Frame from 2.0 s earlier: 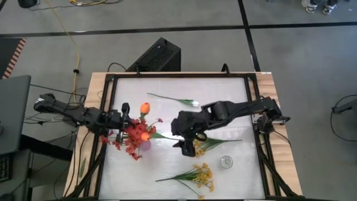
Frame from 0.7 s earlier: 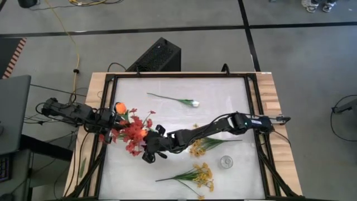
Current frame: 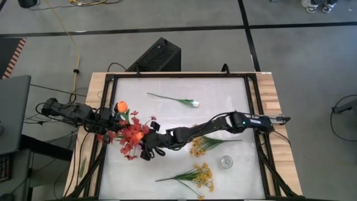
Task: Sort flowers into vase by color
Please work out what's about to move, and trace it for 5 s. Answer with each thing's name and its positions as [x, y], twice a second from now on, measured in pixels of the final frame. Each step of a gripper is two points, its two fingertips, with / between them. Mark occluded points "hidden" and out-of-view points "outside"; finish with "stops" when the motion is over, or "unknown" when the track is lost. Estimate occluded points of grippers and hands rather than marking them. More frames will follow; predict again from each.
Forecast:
orange tulip: [128, 123] [129, 121] [129, 125] [128, 130] [128, 130] [126, 124] [125, 120] [124, 121] stops
robot's left gripper: [132, 127]/[132, 127] [132, 126]/[132, 126] [133, 130]/[133, 130] [134, 134]/[134, 134] [134, 132]/[133, 135] [128, 119]/[127, 124] [117, 111]/[116, 116] [116, 116]/[116, 120] [112, 122]/[112, 126] [113, 132]/[111, 136] [106, 133]/[106, 137]
robot's right gripper: [137, 142]/[140, 135] [134, 141]/[136, 134] [135, 137]/[137, 133] [136, 136]/[138, 131] [136, 137]/[139, 130] [138, 139]/[140, 132] [143, 139]/[145, 131] [177, 142]/[179, 135] [209, 135]/[210, 128] [225, 137]/[226, 130] [221, 143]/[221, 137]

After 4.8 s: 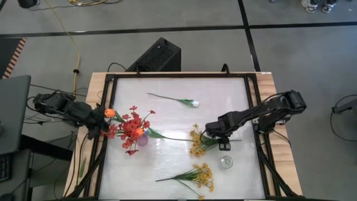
yellow flower bunch: [208, 142] [209, 142] [217, 139] [225, 136] [230, 136] [228, 143] [226, 149] [221, 153] [211, 151] [210, 158] [209, 157]
robot's left gripper: [111, 130]/[111, 134] [105, 122]/[107, 125] [108, 111]/[110, 115] [108, 101]/[111, 105] [108, 101]/[111, 104] [108, 102]/[111, 105] [108, 104]/[111, 107] [108, 105]/[111, 108] [108, 104]/[111, 108] [107, 102]/[110, 106] [107, 100]/[110, 103]
robot's right gripper: [221, 141]/[221, 135] [222, 143]/[221, 138] [210, 127]/[210, 127] [223, 139]/[223, 139] [225, 144]/[225, 143] [225, 150]/[225, 149] [226, 155]/[226, 153] [228, 163]/[227, 157] [241, 166]/[241, 159] [230, 153]/[231, 149] [212, 138]/[212, 138]

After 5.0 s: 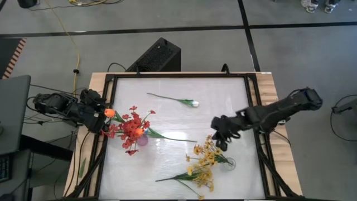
yellow flower bunch: [209, 157] [209, 160] [217, 171] [223, 172] stops
robot's left gripper: [107, 100]/[110, 103] [107, 102]/[110, 105] [107, 102]/[110, 105] [107, 101]/[110, 105] [99, 83]/[103, 85] [117, 87]/[116, 93] [143, 183]/[140, 187] outside [165, 193]/[165, 196] [172, 175]/[173, 181] [170, 177]/[171, 182]
robot's right gripper: [212, 138]/[212, 138] [210, 158]/[209, 158] [227, 155]/[227, 155] [219, 122]/[219, 122] [207, 125]/[207, 125] [201, 133]/[201, 132] [206, 141]/[205, 141] [209, 144]/[209, 144] [213, 146]/[213, 146] [216, 150]/[216, 149] [220, 153]/[220, 153]

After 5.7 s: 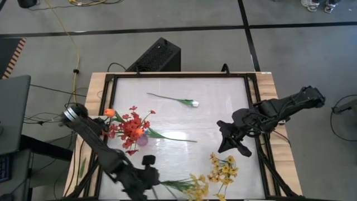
yellow flower bunch: [182, 187] [190, 146] [197, 111] [200, 106] [208, 102] [238, 98] [247, 117] [248, 133] [245, 141] [240, 144] [235, 146]
robot's left gripper: [159, 183]/[159, 183] [155, 153]/[155, 153] [169, 124]/[169, 124] [172, 115]/[172, 115] [171, 115]/[171, 119] [143, 96]/[143, 103] [135, 93]/[136, 100] [134, 89]/[136, 95] [140, 92]/[142, 99] stops
robot's right gripper: [219, 153]/[219, 152] [211, 149]/[211, 149] [193, 122]/[192, 118] [181, 119]/[177, 106] [180, 109]/[180, 106] [223, 111]/[223, 110] [236, 131]/[236, 131] [237, 142]/[237, 142] [234, 148]/[234, 147] [232, 153]/[232, 152] [234, 157]/[237, 150]

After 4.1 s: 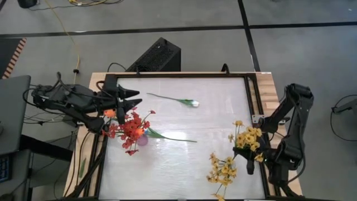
yellow flower bunch: [244, 143] [239, 144] [234, 146] stops
white tulip: [176, 100] [176, 100] [176, 100] [176, 100] [176, 100] [176, 100] [176, 100] [176, 100] [173, 100] [177, 92] [182, 83]
robot's left gripper: [140, 92]/[142, 99] [139, 92]/[142, 99] [139, 91]/[141, 97] [139, 91]/[141, 98] [137, 90]/[140, 97] [140, 65]/[143, 70] [165, 79]/[166, 84] [170, 95]/[169, 100] [166, 100]/[166, 100] [172, 72]/[172, 72] [174, 85]/[174, 85]
robot's right gripper: [233, 148]/[233, 148] [232, 154]/[233, 152] [237, 159]/[240, 151] [244, 154]/[246, 148] [242, 114]/[236, 109] [217, 111]/[217, 104] [205, 120]/[207, 113] [205, 128]/[206, 120] [208, 133]/[208, 126] [206, 128]/[206, 121] [191, 93]/[191, 86]

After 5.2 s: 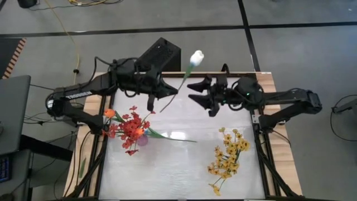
white tulip: [185, 79] [187, 86] [198, 94] [238, 121] [254, 145] [246, 148] [242, 149] [240, 150] [238, 151] [242, 154] [242, 154]
robot's left gripper: [177, 91]/[177, 91] [178, 97]/[178, 97] [173, 103]/[173, 106] [148, 83]/[148, 89] [144, 84]/[144, 90] [146, 83]/[146, 89] [146, 82]/[146, 88] [145, 82]/[146, 88] [145, 81]/[146, 87] [145, 81]/[146, 87] [162, 84]/[163, 90]
robot's right gripper: [188, 96]/[187, 86] [177, 97]/[177, 89] [184, 102]/[184, 102] [241, 152]/[241, 152] [250, 153]/[250, 153] [244, 153]/[244, 153] [243, 147]/[243, 147] [241, 149]/[241, 149] [237, 157]/[238, 156] [249, 170]/[251, 163] [258, 156]/[251, 151]

